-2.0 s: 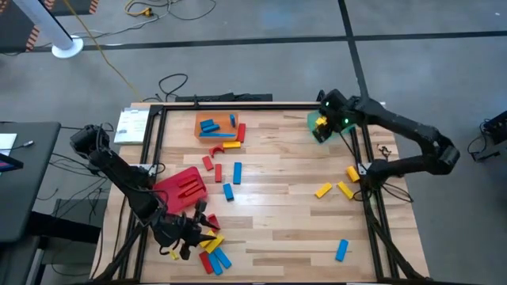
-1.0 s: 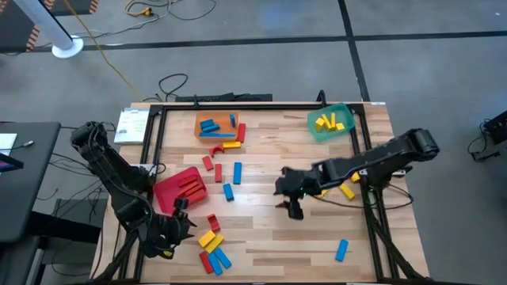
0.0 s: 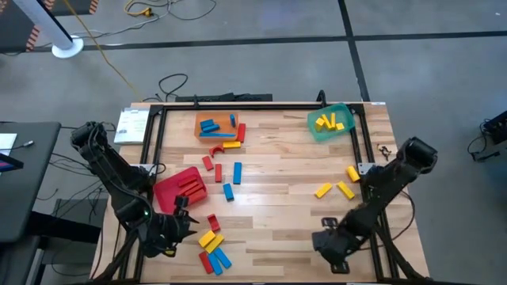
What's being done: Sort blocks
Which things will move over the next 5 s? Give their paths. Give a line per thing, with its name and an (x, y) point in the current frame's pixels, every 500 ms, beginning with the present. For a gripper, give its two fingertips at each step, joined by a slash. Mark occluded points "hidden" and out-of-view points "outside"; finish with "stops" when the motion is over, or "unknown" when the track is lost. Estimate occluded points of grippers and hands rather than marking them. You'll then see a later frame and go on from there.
blue rectangular block: hidden (341, 250) hidden hidden (319, 248) (320, 248) hidden hidden (301, 247) (269, 247) (252, 244)
robot's left gripper: (199, 224)/(198, 231) (209, 218)/(207, 225) (211, 214)/(209, 222) (211, 214)/(210, 222) (212, 216)/(211, 223) (212, 216)/(210, 224) (212, 217)/(210, 225) (212, 218)/(210, 225) (219, 225)/(216, 232) (235, 237)/(232, 242) (242, 240)/(237, 247)
robot's right gripper: (326, 260)/(324, 248) (352, 255)/(351, 244) (345, 254)/(342, 243) (344, 257)/(341, 246) (324, 249)/(324, 238) (326, 253)/(322, 242) (327, 250)/(321, 236) (327, 246)/(322, 237) (308, 246)/(306, 242) (266, 252)/(264, 247) (255, 248)/(253, 243)

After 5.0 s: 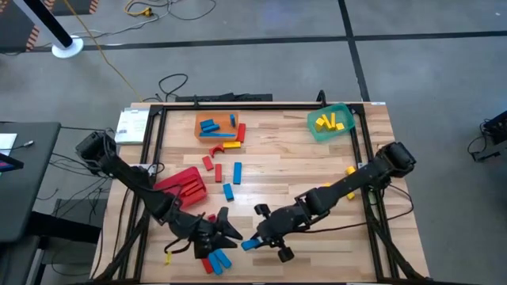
blue rectangular block: (252, 244) (247, 238) (244, 235) (236, 211) (227, 184) (219, 159) (217, 150) (214, 141) (213, 134) (223, 132) (224, 132)
robot's left gripper: (242, 239)/(238, 246) (245, 240)/(240, 247) (246, 238)/(241, 244) (244, 239)/(242, 241) (239, 216)/(238, 218) (227, 156)/(227, 159) (215, 121)/(216, 124) (216, 123)/(217, 125) (217, 121)/(218, 126) (216, 123)/(217, 129) (207, 162)/(207, 169)
robot's right gripper: (255, 248)/(253, 243) (251, 242)/(248, 237) (247, 238)/(245, 233) (248, 236)/(246, 231) (259, 231)/(255, 216) (267, 237)/(264, 222) (271, 243)/(267, 227) (270, 244)/(267, 228) (267, 238)/(265, 222) (251, 212)/(249, 197) (234, 186)/(232, 172)

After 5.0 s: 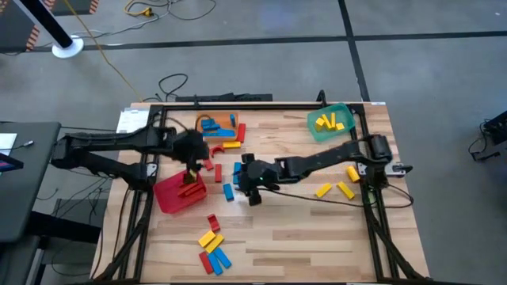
yellow rectangular block: (323, 190) (323, 190) (323, 190) (323, 190) hidden hidden hidden hidden (274, 216) (267, 216) (263, 216)
robot's left gripper: (207, 159)/(207, 166) (206, 188)/(205, 195) (203, 202)/(201, 210) (202, 210)/(200, 218) (204, 213)/(202, 221) (206, 215)/(204, 222) (211, 213)/(209, 221) (211, 214)/(209, 222) (220, 213)/(218, 221) (227, 214)/(224, 222) (254, 213)/(250, 222)
robot's right gripper: (235, 188)/(233, 174) (224, 166)/(225, 153) (218, 160)/(219, 148) (267, 193)/(264, 182) (319, 198)/(317, 186) (329, 194)/(327, 183) (323, 194)/(322, 183) (316, 198)/(316, 190) (284, 217)/(283, 211) (267, 225)/(265, 218) (265, 222)/(263, 215)

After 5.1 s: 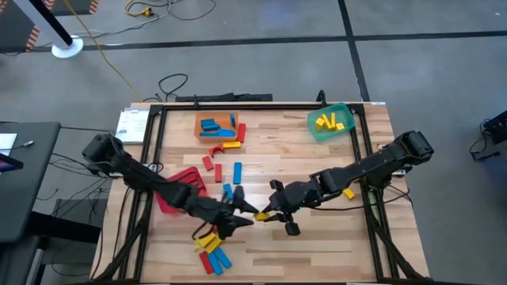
yellow rectangular block: (263, 216) (264, 216) (264, 215) (263, 213) (261, 202) (258, 192) (258, 193) (260, 190) (259, 190) (259, 188) (271, 173)
robot's left gripper: (259, 213)/(254, 222) (266, 212)/(261, 221) (262, 217)/(261, 220) (261, 217)/(259, 219) (257, 205)/(256, 208) (255, 190)/(254, 194) (256, 191)/(255, 194) (256, 189)/(256, 193) (256, 190)/(256, 193) (256, 187)/(255, 192) (244, 186)/(242, 196)
robot's right gripper: (265, 222)/(263, 215) (266, 221)/(265, 215) (265, 219)/(264, 213) (267, 219)/(265, 212) (273, 209)/(271, 195) (269, 197)/(270, 184) (263, 192)/(265, 180) (265, 194)/(266, 184) (260, 194)/(261, 184) (262, 190)/(262, 186) (273, 177)/(274, 174)

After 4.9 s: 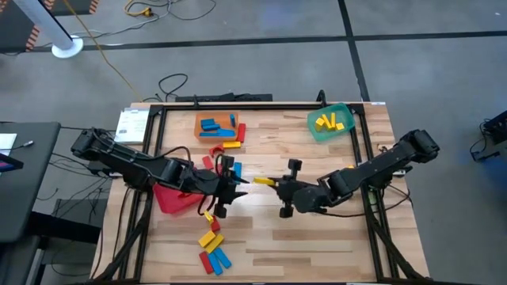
yellow rectangular block: (264, 181) (290, 151) hidden (322, 121) (327, 122) (331, 123) (333, 122) hidden (334, 120) stops
robot's left gripper: (249, 183)/(248, 192) (233, 207)/(230, 216) (229, 223)/(226, 232) (227, 229)/(223, 238) (227, 229)/(223, 238) (225, 230)/(221, 238) (219, 223)/(216, 231) (214, 215)/(213, 223) (214, 211)/(213, 219) (216, 214)/(215, 221) (222, 216)/(222, 217)
robot's right gripper: (268, 183)/(269, 180) (297, 155)/(298, 152) (315, 135)/(317, 133) (328, 127)/(331, 126) (337, 122)/(340, 121) (331, 121)/(342, 117) (321, 124)/(331, 118) (312, 132)/(321, 125) (304, 140)/(313, 132) (298, 149)/(306, 140) (291, 158)/(298, 148)

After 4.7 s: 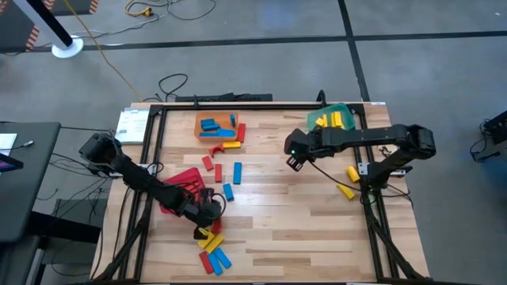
red arch block: (216, 225) (222, 218) hidden (222, 204) (208, 197) (195, 192) (190, 190) (185, 189) stops
robot's left gripper: (219, 217)/(218, 219) (225, 212)/(225, 213) (229, 200)/(229, 201) (229, 201)/(228, 202) (206, 188)/(206, 189) (186, 178)/(186, 180) (181, 179)/(181, 181) (180, 177)/(181, 183) (185, 180)/(186, 188) (200, 209)/(197, 217) (201, 230)/(196, 243)
robot's right gripper: (296, 152)/(304, 143) (282, 167)/(289, 157) (264, 196)/(266, 182) (261, 207)/(262, 194) (258, 214)/(259, 201) (252, 222)/(251, 209) (252, 222)/(251, 208) (252, 222)/(251, 208) (252, 222)/(251, 209) (256, 231)/(254, 218) (257, 234)/(255, 220)

